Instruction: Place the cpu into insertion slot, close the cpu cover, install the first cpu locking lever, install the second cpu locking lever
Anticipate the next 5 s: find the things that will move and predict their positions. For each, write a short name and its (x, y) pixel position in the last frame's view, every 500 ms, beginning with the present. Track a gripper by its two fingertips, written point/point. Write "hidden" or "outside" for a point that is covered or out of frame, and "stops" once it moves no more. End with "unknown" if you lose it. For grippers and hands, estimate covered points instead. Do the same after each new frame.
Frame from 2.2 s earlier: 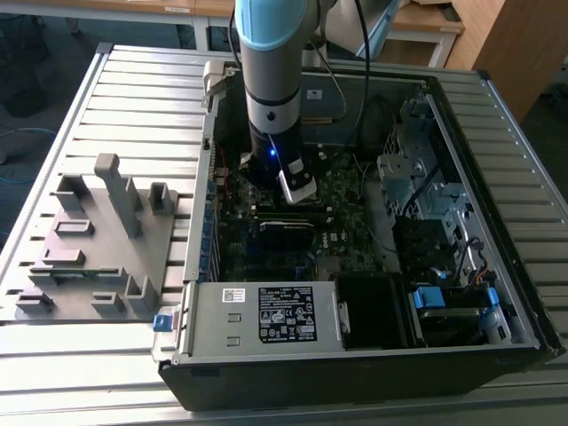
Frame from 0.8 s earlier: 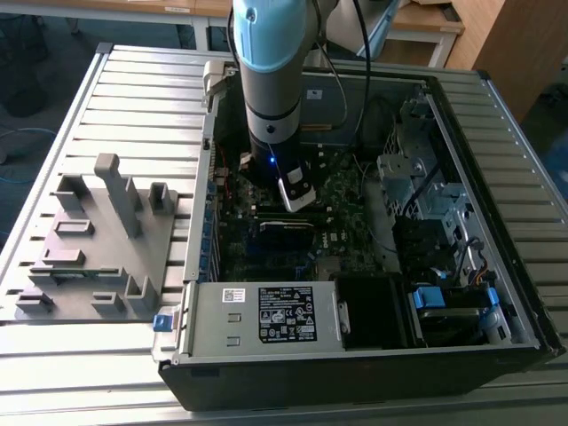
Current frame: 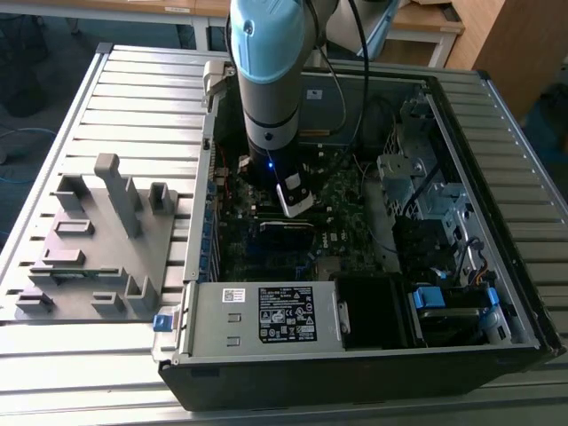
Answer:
black robot gripper: (275, 206)/(279, 207) (275, 206)/(278, 207) (274, 206)/(278, 207) (274, 205)/(278, 206) (274, 201)/(278, 202) (274, 197)/(278, 198) (274, 194)/(278, 195) stops

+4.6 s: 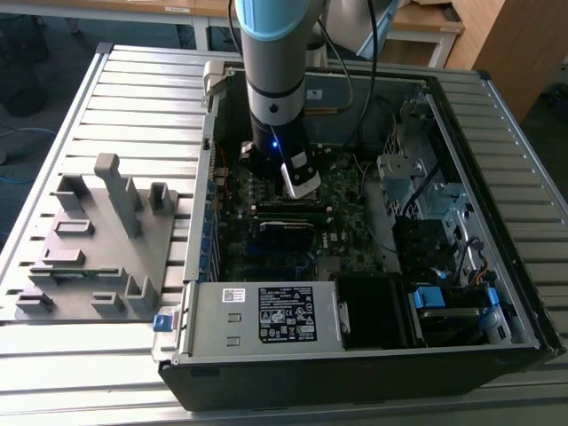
black robot gripper: (277, 194)/(280, 195) (278, 194)/(282, 195) (280, 194)/(284, 195) (282, 193)/(286, 194) (287, 190)/(291, 191) (292, 187)/(295, 187) (296, 183)/(300, 184) stops

